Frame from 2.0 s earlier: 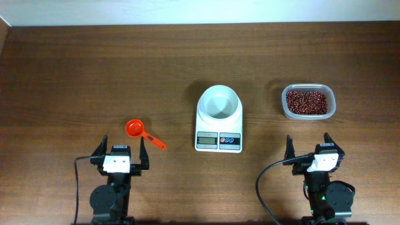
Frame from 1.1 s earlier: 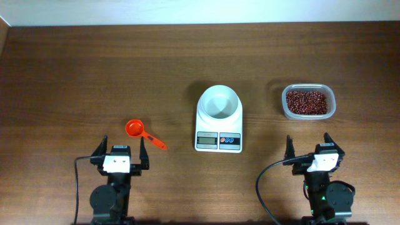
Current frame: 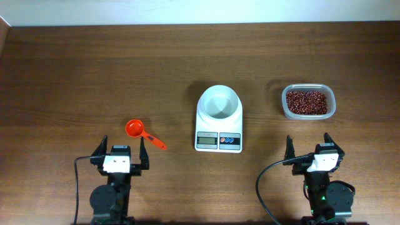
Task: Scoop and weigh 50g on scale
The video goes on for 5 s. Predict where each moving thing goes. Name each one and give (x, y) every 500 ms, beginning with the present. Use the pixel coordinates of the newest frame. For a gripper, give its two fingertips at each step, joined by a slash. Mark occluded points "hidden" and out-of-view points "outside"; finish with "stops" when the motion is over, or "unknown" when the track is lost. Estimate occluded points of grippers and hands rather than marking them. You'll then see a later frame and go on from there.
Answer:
robot's left gripper: (107, 137)/(141, 138) (107, 137)/(141, 138) (107, 137)/(141, 138) (107, 137)/(141, 138) (107, 137)/(141, 138) (107, 137)/(141, 138) (107, 137)/(141, 138) (106, 146)/(140, 146) (100, 145)/(136, 145) (118, 133)/(151, 137) (143, 128)/(171, 137)

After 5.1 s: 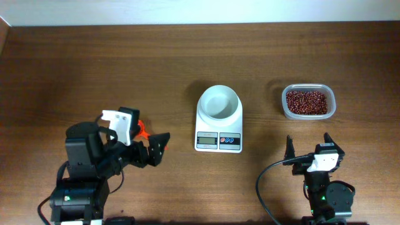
orange measuring scoop: (143, 133) (143, 133) (143, 133) (143, 133) (143, 133) (143, 133) (144, 131) (144, 131) (149, 134) (164, 138) (183, 134)
robot's left gripper: (140, 128)/(168, 135) (110, 134)/(138, 118) (107, 143)/(123, 121) (118, 140)/(129, 125) (130, 139)/(139, 128) (132, 138)/(137, 131) (134, 131)/(134, 131) (130, 129)/(130, 129) (134, 140)/(134, 140) (152, 143)/(152, 143) (173, 136)/(173, 136)

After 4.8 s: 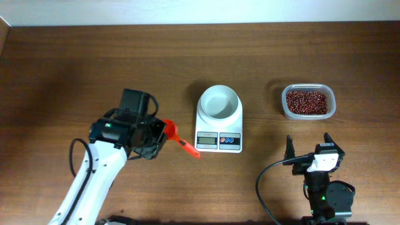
orange measuring scoop: (177, 136) (193, 132) (201, 132) (201, 131) (206, 126) (203, 134) (202, 134) (203, 133) (207, 133) (211, 132) (212, 133)
robot's left gripper: (165, 139)/(165, 139) (186, 130)/(186, 130) (189, 131)/(189, 131) (189, 132)/(189, 132) (195, 124)/(195, 124) (190, 136)/(190, 135) (190, 131)/(191, 131) (198, 132)/(198, 132) (202, 131)/(202, 131) stops
robot's right gripper: (290, 137)/(324, 134) (290, 137)/(324, 134) (290, 137)/(324, 134) (290, 137)/(324, 134) (290, 137)/(324, 134) (290, 137)/(324, 134) (290, 137)/(324, 134) (290, 137)/(324, 134) (289, 137)/(323, 134) (269, 146)/(286, 140) (263, 151)/(278, 141)

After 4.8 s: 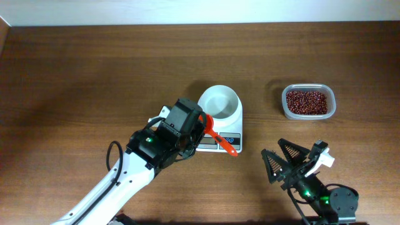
orange measuring scoop: (213, 132) (210, 134) (207, 136) (205, 139) (203, 142) (202, 145) (202, 146) stops
robot's left gripper: (200, 130)/(200, 130) (200, 130)/(200, 130) (195, 137)/(195, 137) (190, 144)/(190, 144) (187, 148)/(187, 148) (187, 149)/(187, 149) (186, 151)/(186, 151) (186, 151)/(186, 151) (187, 150)/(187, 150) (185, 158)/(190, 142) (181, 170)/(190, 137)
robot's right gripper: (265, 151)/(280, 141) (255, 152)/(263, 147) (240, 158)/(247, 158) (211, 156)/(221, 154) (203, 148)/(208, 147) (203, 150)/(206, 149) (204, 150)/(205, 150) stops

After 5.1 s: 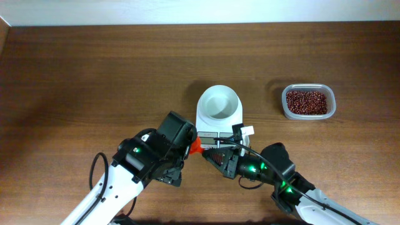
orange measuring scoop: (202, 149) (218, 157) (241, 156) (270, 144) (289, 134) (294, 131) stops
robot's left gripper: (179, 172)/(189, 139) (176, 176)/(186, 143) (175, 176)/(185, 143) (174, 175)/(187, 143) (185, 149)/(185, 149) (207, 140)/(207, 140) (218, 144)/(218, 144) (222, 140)/(222, 140) (225, 136)/(225, 136) stops
robot's right gripper: (205, 153)/(205, 153) (215, 167)/(215, 167) (243, 164)/(243, 164) (275, 145)/(275, 145) (293, 136)/(293, 136) stops

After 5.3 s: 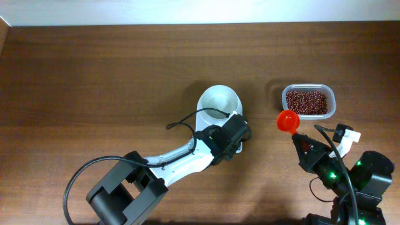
robot's left gripper: (226, 138)/(226, 138) (226, 138)/(226, 138) (226, 138)/(226, 138) (222, 141)/(222, 141) (217, 139)/(217, 139) (199, 119)/(207, 123) (183, 110)/(185, 111) (201, 150)/(201, 150) (187, 143)/(210, 164) (174, 140)/(195, 164) (172, 132)/(191, 160)

